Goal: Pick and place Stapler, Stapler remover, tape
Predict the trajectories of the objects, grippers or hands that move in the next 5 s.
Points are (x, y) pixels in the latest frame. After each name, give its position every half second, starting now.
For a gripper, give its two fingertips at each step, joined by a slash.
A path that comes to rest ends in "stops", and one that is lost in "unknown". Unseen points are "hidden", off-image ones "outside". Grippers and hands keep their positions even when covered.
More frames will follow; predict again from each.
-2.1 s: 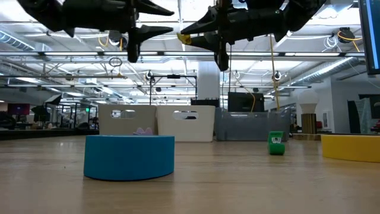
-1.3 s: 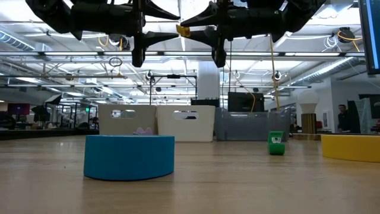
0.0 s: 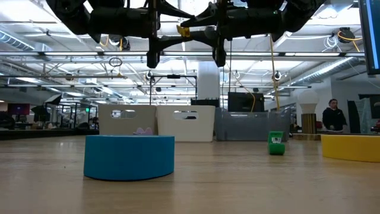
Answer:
yellow staple remover: (183, 31) (183, 34) (183, 33) (183, 32) (183, 31) (183, 30) (183, 30) (183, 31) (179, 34) (149, 62) (122, 98)
robot's left gripper: (193, 36)/(194, 16) (192, 31)/(193, 12) (192, 34)/(193, 14) (192, 32)/(193, 16) (192, 36)/(192, 21) (192, 32)/(192, 25) (191, 35)/(191, 26) (191, 32)/(191, 24) (189, 32)/(189, 24) (160, 61)/(163, 55) (126, 100)/(130, 98)
robot's right gripper: (182, 29)/(182, 35) (182, 30)/(182, 37) (182, 29)/(182, 36) (181, 27)/(182, 33) (181, 26)/(182, 33) (181, 24)/(182, 31) (183, 17)/(183, 31) (183, 15)/(183, 33) (184, 22)/(184, 40) (185, 29)/(186, 46) (185, 29)/(186, 45)

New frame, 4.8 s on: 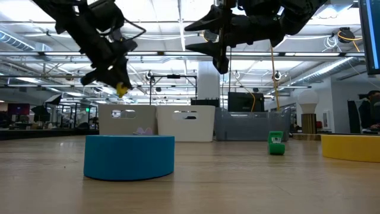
yellow staple remover: (122, 89) (122, 111) (123, 118) (123, 119) (123, 119) hidden hidden hidden hidden hidden hidden
robot's left gripper: (128, 92)/(133, 89) (126, 113)/(131, 112) (130, 123)/(135, 122) (130, 123)/(135, 122) (130, 123)/(135, 122) (127, 123)/(138, 121) (132, 87)/(142, 80) (132, 51)/(137, 37) (135, 26)/(133, 7) (135, 19)/outside (135, 19)/outside
robot's right gripper: (185, 30)/(186, 46) (185, 30)/(186, 46) (185, 30)/(186, 46) (185, 30)/(186, 46) (185, 30)/(186, 46) (185, 30)/(186, 46) (185, 31)/(186, 47) (190, 22)/(188, 40) (230, 30)/(220, 52) (265, 78)/(246, 82) (258, 87)/(240, 86)

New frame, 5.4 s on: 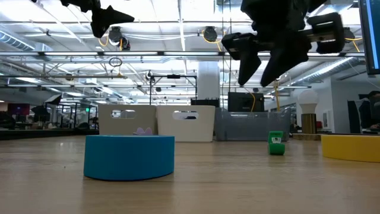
small green stapler: (276, 143) (276, 143) (276, 143) (275, 143) (273, 143) (271, 143) (267, 143) (262, 141) (256, 138) (216, 103) (196, 80)
robot's left gripper: (134, 19)/outside (134, 21)/(134, 2) (135, 21)/(134, 2) (135, 21)/(134, 2) (135, 21)/(134, 2) (135, 22)/(134, 3) (135, 22)/(134, 3) (135, 22)/(135, 4) (135, 21)/(135, 2) (136, 19)/outside (151, 42)/(154, 25)
robot's right gripper: (263, 85)/(243, 85) (283, 91)/(255, 91) (287, 105)/(258, 104) (288, 126)/(257, 126) (281, 144)/(254, 143) (283, 149)/(260, 148) (281, 156)/(267, 155) (275, 153)/(266, 152) (264, 147)/(255, 146) (225, 112)/(220, 112) (200, 86)/(199, 87)

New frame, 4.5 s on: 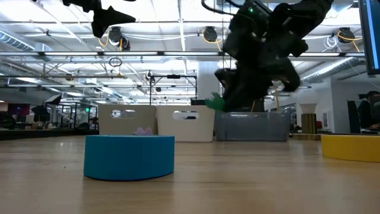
small green stapler: (216, 103) (196, 80) (186, 52) (181, 38) (181, 35) (180, 34) (180, 33) (163, 52) (141, 74) (127, 97) (120, 114)
robot's left gripper: (136, 19)/outside (151, 42)/(154, 25) (171, 39)/(174, 24) (174, 40)/(177, 26) (183, 39)/(187, 24) (185, 37)/(188, 23) (186, 32)/(187, 27) (185, 36)/(186, 32) (151, 72)/(154, 70) (130, 102)/(134, 100) (122, 115)/(127, 113)
robot's right gripper: (225, 112)/(220, 112) (200, 86)/(199, 87) (185, 48)/(185, 52) (184, 41)/(183, 45) (183, 38)/(183, 43) (183, 38)/(183, 42) (183, 36)/(183, 41) (184, 40)/(184, 49) (190, 56)/(190, 71) (192, 60)/(192, 75) (192, 60)/(192, 75)

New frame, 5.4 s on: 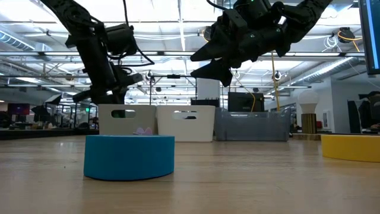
robot's left gripper: (120, 120)/(125, 118) (124, 118)/(129, 117) (124, 118)/(132, 116) (133, 91)/(141, 85) (131, 59)/(136, 50) (131, 57)/(135, 47) (126, 40)/(126, 29) (105, 31)/(102, 19) (93, 36)/(86, 23) (69, 56)/(63, 40) outside
robot's right gripper: (192, 60)/(192, 75) (192, 60)/(192, 75) (192, 60)/(192, 75) (192, 61)/(193, 76) (191, 60)/(192, 75) (191, 60)/(192, 75) (203, 46)/(201, 61) (251, 35)/(247, 51) (280, 35)/(272, 53) (285, 43)/(276, 61) (285, 44)/(277, 61)

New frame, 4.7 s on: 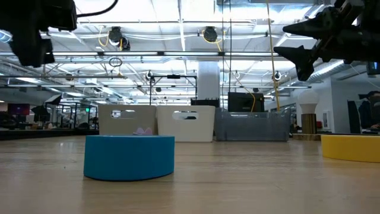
green tape roll: hidden hidden hidden hidden hidden hidden (102, 18) (140, 9) (171, 6) (176, 12) (179, 12)
robot's left gripper: (39, 66)/(31, 49) outside outside outside outside outside (81, 60)/(82, 56) (166, 14)/(166, 10) (174, 20)/(175, 16) (179, 26)/(180, 22) (181, 18)/(182, 14)
robot's right gripper: (285, 43)/(277, 61) (285, 44)/(277, 61) (285, 44)/(277, 61) (285, 44)/(277, 61) (285, 42)/(277, 60) (284, 40)/(277, 61) (278, 41)/(274, 60) (275, 1)/(267, 23) outside/(236, 16) outside/(208, 8) outside/(193, 16)

